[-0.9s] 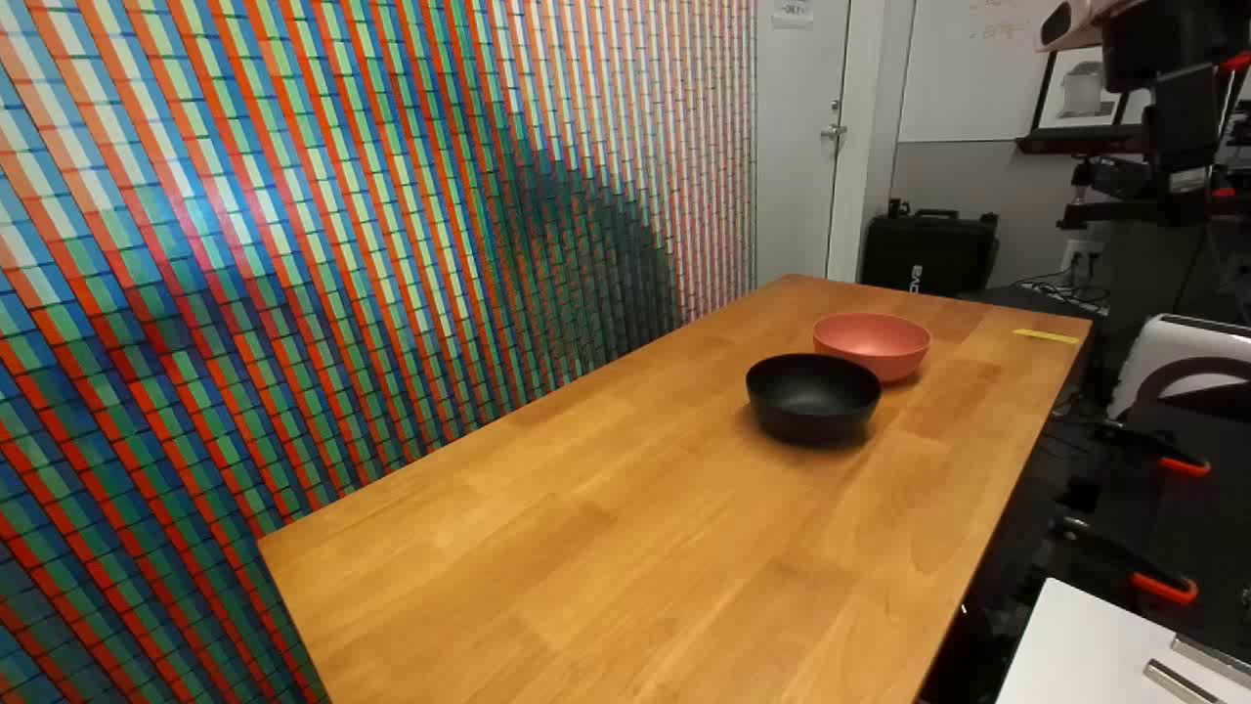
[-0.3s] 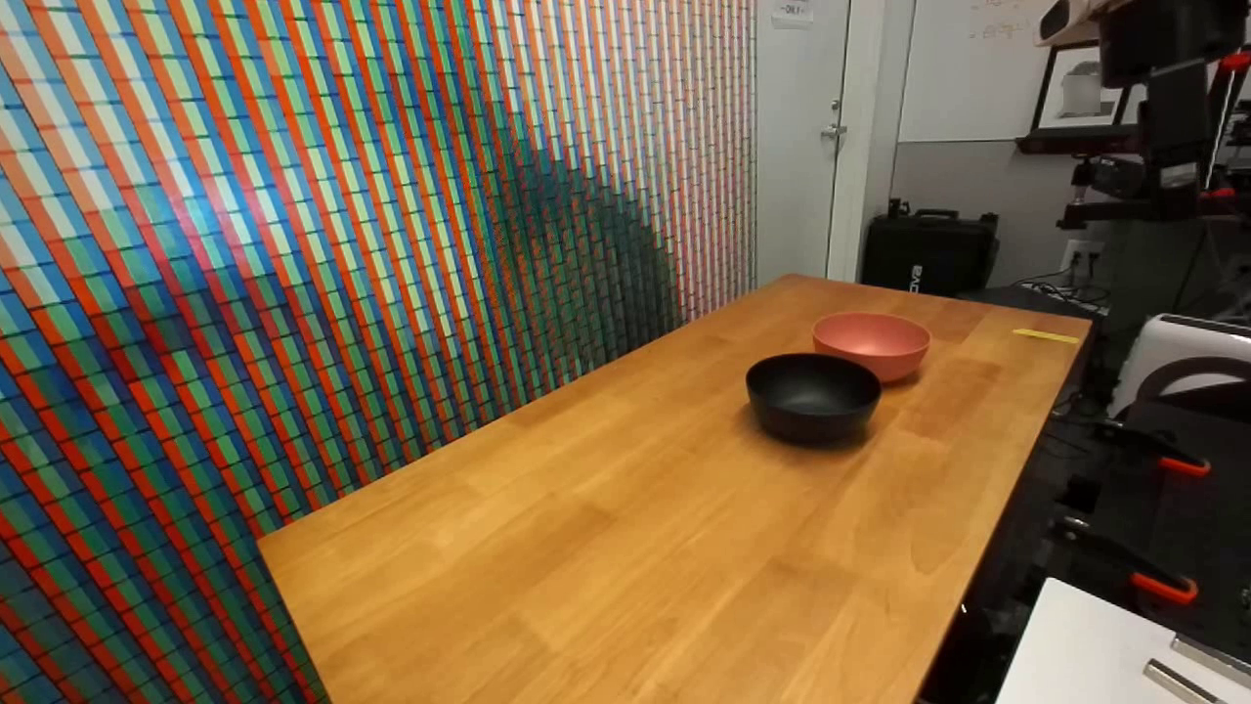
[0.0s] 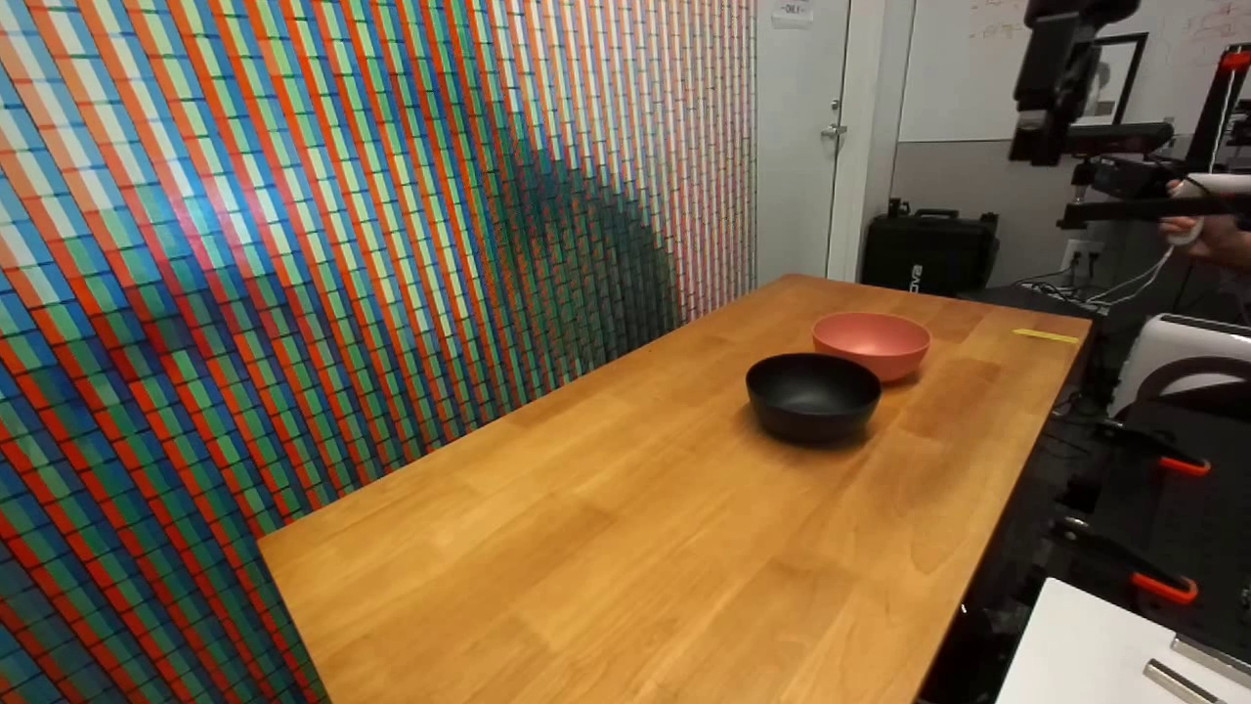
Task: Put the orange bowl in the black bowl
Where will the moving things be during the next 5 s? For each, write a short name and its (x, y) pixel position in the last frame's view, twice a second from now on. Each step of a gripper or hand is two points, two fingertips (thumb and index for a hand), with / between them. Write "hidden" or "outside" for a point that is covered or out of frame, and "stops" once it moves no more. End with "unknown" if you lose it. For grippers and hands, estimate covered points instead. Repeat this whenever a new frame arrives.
orange bowl: (872, 346) (872, 346) (872, 346) (872, 346) (873, 347) (872, 344) (866, 331) (854, 317) (829, 300) (819, 315) (813, 341)
human hand: (1179, 182)/(1167, 188) (1125, 262)/(1107, 271) (1106, 311)/(1085, 320) (1100, 340)/(1080, 355) (1099, 350)/(1080, 364) (1105, 331)/(1085, 347) (1117, 285)/(1095, 302) (1138, 263)/(1113, 278) (1175, 288)/(1145, 296) (1177, 308)/(1145, 312) (1165, 325)/(1133, 327)
gripper: (1040, 168)/(1020, 165) (906, 179)/(872, 192) (874, 247)/(837, 271) (862, 295)/(823, 320) (852, 332)/(815, 357) (839, 353)/(824, 363) (830, 349)/(828, 351) (803, 312)/(801, 313) (781, 288)/(779, 289) (796, 346)/(794, 348) (788, 368)/(786, 370)

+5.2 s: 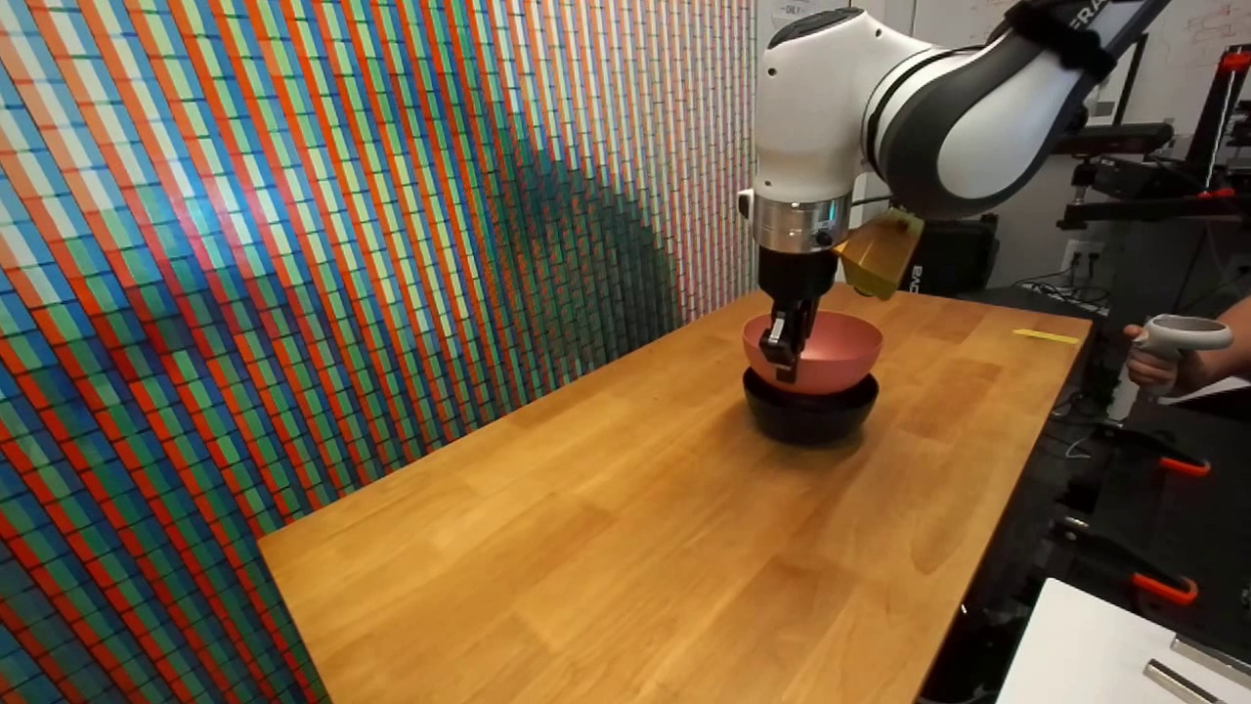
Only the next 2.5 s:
orange bowl: (811, 352) (807, 391) stops
human hand: (1161, 332)/(1128, 332) (1168, 320)/(1135, 322) (1159, 273)/(1130, 277) (1139, 217)/(1112, 227) (1126, 198)/(1097, 212) (1124, 184)/(1095, 194)
gripper: (787, 375)/(785, 378) (791, 368)/(779, 390) (805, 349)/(777, 386) (801, 281)/(761, 298) (831, 211)/(791, 225) (840, 166)/(803, 178)

